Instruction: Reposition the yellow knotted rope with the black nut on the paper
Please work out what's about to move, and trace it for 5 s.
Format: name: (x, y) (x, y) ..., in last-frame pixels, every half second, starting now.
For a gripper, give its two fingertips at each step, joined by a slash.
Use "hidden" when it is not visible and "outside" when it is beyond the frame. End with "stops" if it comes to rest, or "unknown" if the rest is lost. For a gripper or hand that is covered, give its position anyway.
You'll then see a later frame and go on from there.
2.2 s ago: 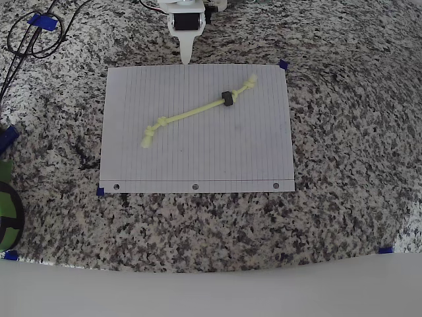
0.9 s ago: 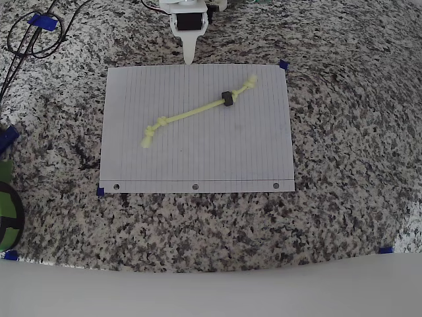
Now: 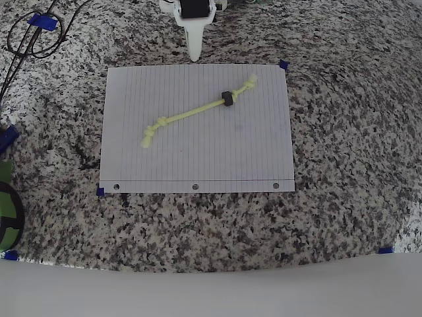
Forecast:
yellow knotted rope with black nut: (197, 110) (197, 110) (197, 110) (197, 110) (197, 110) (197, 110) (197, 110) (198, 111) (201, 117) (199, 124) (237, 108)
white robot gripper: (194, 61)/(194, 59) (211, 70)/(204, 65) (227, 79)/(215, 72) (242, 86)/(225, 77) (249, 89)/(230, 78) (255, 91)/(235, 79) (257, 92)/(238, 82) (255, 92)/(241, 84) (248, 91)/(241, 86) (244, 95)/(238, 90) (264, 72)/(258, 70)

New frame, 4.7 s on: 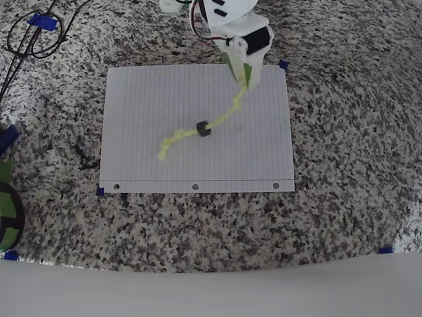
yellow knotted rope with black nut: (206, 122) (257, 98) (223, 97) (213, 108) (145, 121) (126, 119) (118, 114) (113, 112) stops
white robot gripper: (249, 91)/(243, 88) (274, 59)/(268, 58) (252, 64)/(246, 62) (226, 80)/(222, 76) (142, 98)/(146, 92) (111, 97)/(117, 92) (97, 94)/(108, 90) (94, 95)/(108, 90) (103, 102)/(117, 95) (106, 109)/(120, 103) (109, 117)/(123, 109)

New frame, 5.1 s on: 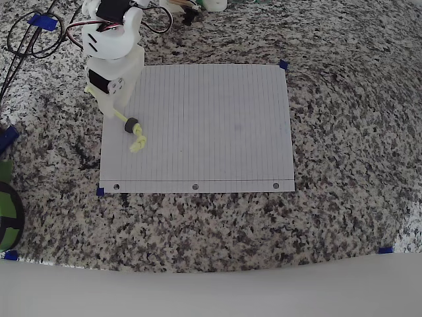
yellow knotted rope with black nut: (113, 112) (113, 112) (113, 112) (114, 112) (115, 113) (116, 116) (117, 120) (122, 121) (123, 126) (125, 125) (173, 128)
white robot gripper: (110, 118)/(124, 110) (124, 138)/(136, 125) (125, 143)/(138, 130) (129, 147)/(141, 133) (135, 151)/(146, 137) (143, 149)/(150, 138) (148, 146)/(152, 138) (156, 151)/(161, 137) (161, 147)/(165, 137) (167, 140)/(169, 133) (219, 127)/(219, 120)

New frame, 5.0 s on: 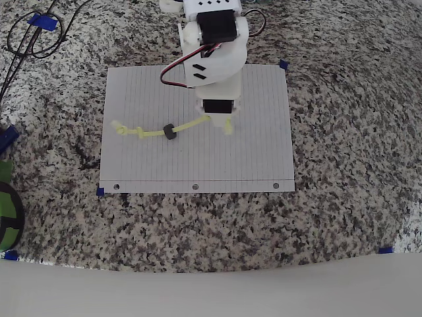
yellow knotted rope with black nut: (173, 128) (214, 120) (243, 105) (214, 105) (170, 109) (150, 110) (166, 108) (131, 89) (154, 96) (182, 101) (188, 101)
white robot gripper: (219, 127)/(219, 120) (261, 110)/(259, 104) (264, 87)/(262, 81) (237, 87)/(235, 80) (202, 92)/(202, 86) (179, 94)/(180, 88) (176, 90)/(177, 84) (132, 75)/(134, 71) (174, 82)/(175, 76) (221, 86)/(219, 80) (233, 90)/(229, 81)

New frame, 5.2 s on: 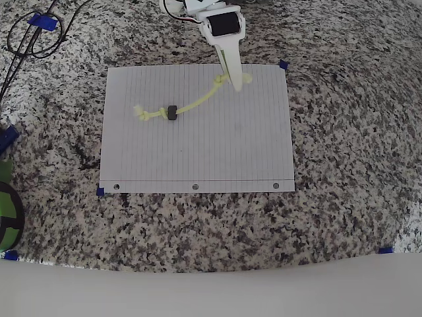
yellow knotted rope with black nut: (191, 101) (202, 124) (202, 124) (202, 124) (202, 124) (202, 124) (202, 124) (202, 124) (200, 124) (197, 126) (196, 127)
white robot gripper: (238, 91)/(233, 82) (264, 77)/(255, 75) (221, 86)/(217, 83) (185, 102)/(186, 96) (175, 114)/(176, 105) (157, 124)/(160, 113) (143, 133)/(147, 122) (146, 141)/(150, 127) (148, 142)/(151, 128) (142, 137)/(146, 123) (141, 133)/(145, 121)

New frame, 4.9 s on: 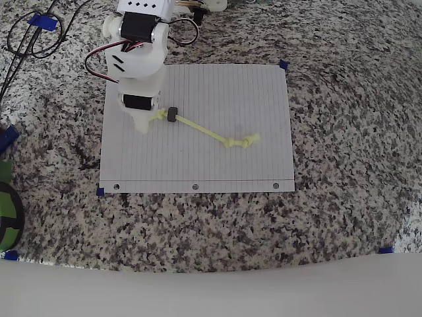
yellow knotted rope with black nut: (196, 127) (196, 127) (196, 127) (191, 125) (169, 117) (108, 97) (94, 82) (92, 87) (133, 87) (119, 87) (111, 91)
white robot gripper: (143, 133)/(146, 121) (137, 134)/(141, 123) (139, 134)/(141, 125) (133, 125)/(136, 118) (113, 107)/(117, 101) (65, 70)/(71, 66) (50, 55)/(56, 51) (65, 70)/(71, 66) (99, 67)/(104, 63) (102, 72)/(107, 67) (96, 78)/(102, 73)

